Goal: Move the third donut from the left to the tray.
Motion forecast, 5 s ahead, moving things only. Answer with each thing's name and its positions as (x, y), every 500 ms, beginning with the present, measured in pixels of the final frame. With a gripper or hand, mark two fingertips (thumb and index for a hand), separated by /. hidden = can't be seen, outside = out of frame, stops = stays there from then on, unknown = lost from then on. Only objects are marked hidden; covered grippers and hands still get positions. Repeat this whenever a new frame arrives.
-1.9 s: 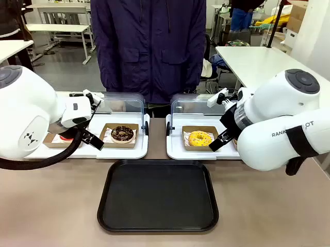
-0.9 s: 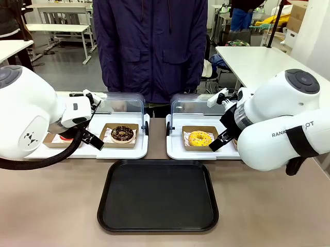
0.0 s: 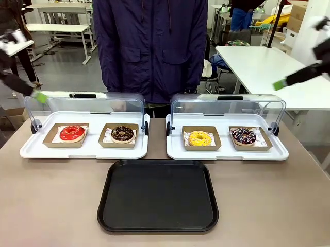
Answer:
robot's left gripper: (47, 103)/(41, 98) outside outside stops
robot's right gripper: (290, 83)/(276, 86) outside/(328, 95) outside outside outside stops

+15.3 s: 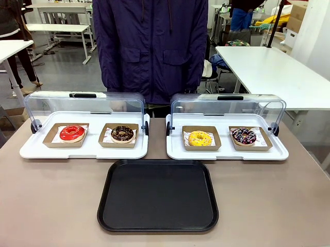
hand on the right: (184, 111)/(186, 116) (184, 111)/(186, 116) (184, 111)/(186, 116) (184, 111)/(186, 116) (184, 111)/(186, 116) (184, 111)/(186, 116) (184, 111)/(186, 116) (184, 111)/(186, 116) (184, 111)/(186, 116) (184, 110)/(187, 116) (190, 101)/(193, 109)

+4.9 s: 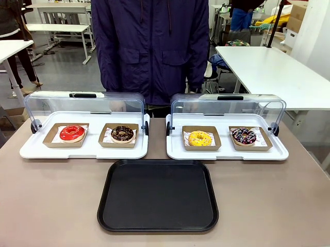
hand on the left: (125, 112)/(120, 117) (125, 112)/(121, 117) (123, 112)/(118, 117) (114, 111)/(110, 116) (92, 111)/(88, 116) (105, 112)/(100, 117) (118, 112)/(114, 117) (126, 111)/(122, 116) stops
hand on the right: (187, 110)/(191, 116) (201, 67)/(200, 80) (193, 86)/(197, 98) stops
robot's right gripper: outside outside outside outside outside outside (325, 91)/(324, 101) (274, 92)/(275, 111) (242, 117)/(246, 137) (242, 115)/(245, 134) (233, 118)/(237, 137)

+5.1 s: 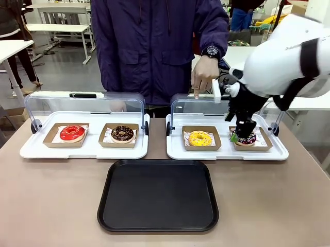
hand on the right: (193, 86)/(196, 98) (193, 87)/(196, 98) (193, 87)/(196, 98) (193, 87)/(196, 98) (193, 87)/(196, 98) (193, 87)/(196, 98) (194, 87)/(196, 98) (194, 87)/(196, 98) (194, 87)/(196, 98) (194, 87)/(196, 98) (180, 80)/(187, 84)
robot's right gripper: (228, 121)/(233, 140) (219, 127)/(224, 145) (214, 129)/(218, 146) (214, 132)/(219, 149) (214, 135)/(218, 153) (213, 137)/(217, 155) (214, 146)/(215, 149) (214, 148)/(214, 150) (215, 149)/(215, 149) (215, 148)/(215, 148) (216, 143)/(216, 144)

